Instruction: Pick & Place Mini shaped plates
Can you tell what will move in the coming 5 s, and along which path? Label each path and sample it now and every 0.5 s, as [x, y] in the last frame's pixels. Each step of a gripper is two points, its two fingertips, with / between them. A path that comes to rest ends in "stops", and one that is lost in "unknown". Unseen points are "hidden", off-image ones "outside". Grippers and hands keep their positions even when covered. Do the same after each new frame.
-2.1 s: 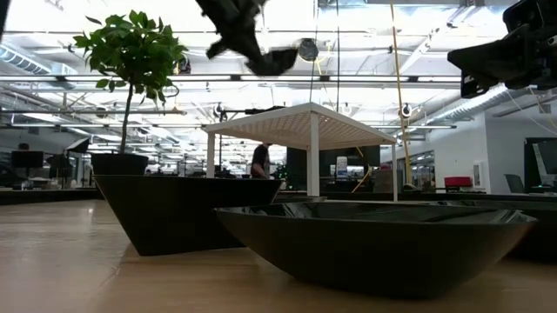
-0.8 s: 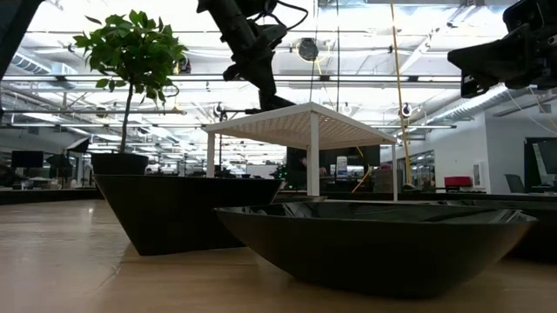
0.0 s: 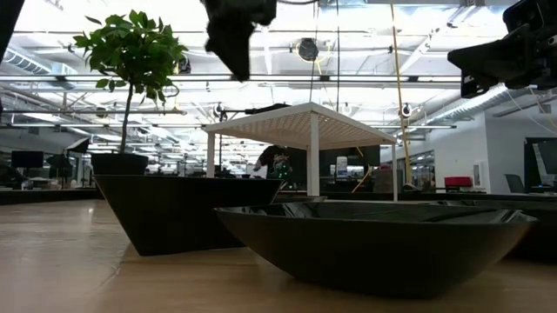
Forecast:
black triangular mini plate: [188, 213] [188, 213] [186, 212] [184, 212] [182, 211] [225, 99] [263, 21] [282, 79] [289, 103] [283, 106] [278, 109]
robot's left gripper: [245, 83]/[248, 80] [213, 56]/[229, 32] [196, 170]/[214, 174] [161, 195]/[166, 205] [162, 209]/[162, 211] [207, 62]/[207, 62] [249, 34]/[249, 33] [270, 85]/[270, 85] [273, 110]/[273, 109] [275, 99]/[278, 97] [275, 61]/[279, 58]

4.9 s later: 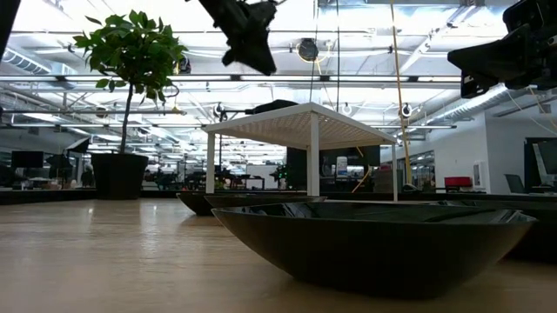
black curved mini plate: [215, 203] [215, 203] [215, 203] [215, 203] [215, 203] [215, 200] [207, 143] [224, 47] [289, 36] [316, 72] [308, 95]
robot's left gripper: [272, 73]/[276, 70] outside [152, 119]/[160, 118] [172, 185]/[198, 178] [188, 205]/[214, 196] [191, 211]/[205, 207] [204, 149]/[205, 149] [219, 47]/[220, 46] [282, 42]/[282, 42] [301, 86]/[301, 86] [292, 94]/[295, 93]

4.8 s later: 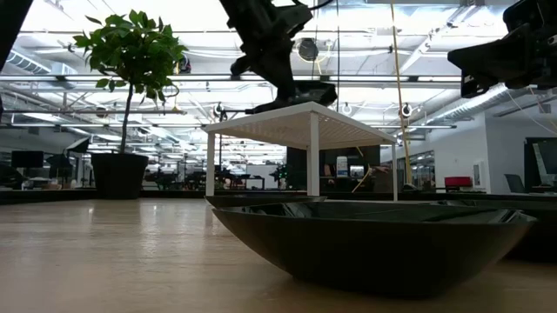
black curved mini plate: [265, 210] [265, 210] [265, 210] [265, 210] [265, 210] [265, 210] [265, 210] [272, 185] [290, 124] [307, 63] [311, 65]
robot's left gripper: [293, 94]/[294, 93] [288, 96]/[291, 95] [273, 81]/[277, 79] [241, 107]/[259, 96] [232, 187]/[254, 179] [236, 216]/[258, 210] [239, 212]/[261, 205] [242, 211]/[246, 210] [224, 125]/[224, 124] [293, 40]/[294, 39] [293, 75]/[293, 74]

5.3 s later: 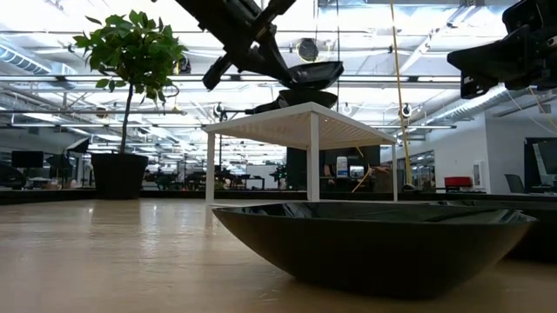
black curved mini plate: [312, 76] [316, 96] stops
black curved mini plate: [375, 247] [375, 247] [375, 247] [375, 247] [375, 247] [375, 247] [372, 246] [367, 245] [367, 245] [360, 221] [352, 190]
robot's left gripper: [292, 78]/[293, 78] [287, 83]/[295, 76] [308, 18]/[316, 2] outside [323, 92]/[351, 70] [307, 213]/[330, 226] [312, 213]/[325, 223] [312, 218]/[320, 223] [308, 222]/[315, 227] stops

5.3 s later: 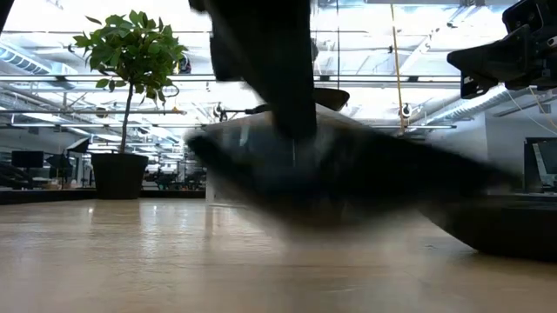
black curved mini plate: [346, 171] hidden [313, 22] [313, 89] [316, 90] [317, 92] [319, 94] stops
black curved mini plate: [513, 230] [513, 230] [513, 230] [513, 230] [513, 230] [513, 230] [513, 230] [513, 230] [508, 229] [505, 229] [502, 229]
robot's left gripper: [311, 140]/[312, 140] outside [293, 19]/[293, 18] [289, 78]/[290, 78] [289, 81]/[291, 81] [284, 67]/[302, 59] outside [435, 122]/[479, 108] [416, 203]/[461, 205] [417, 218]/[463, 220] [440, 217]/[444, 217]

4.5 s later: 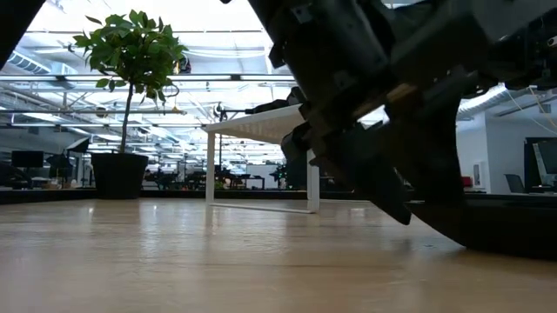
black curved mini plate: [505, 229] [502, 229] hidden hidden [306, 16] [312, 53] [319, 83] [323, 96] stops
robot's left gripper: [417, 218]/[463, 220] [440, 217]/[444, 217] [447, 58]/[448, 57] outside [275, 29]/[276, 29] [293, 59]/[293, 58] [293, 78]/[298, 74] [289, 53]/[295, 49] outside outside outside

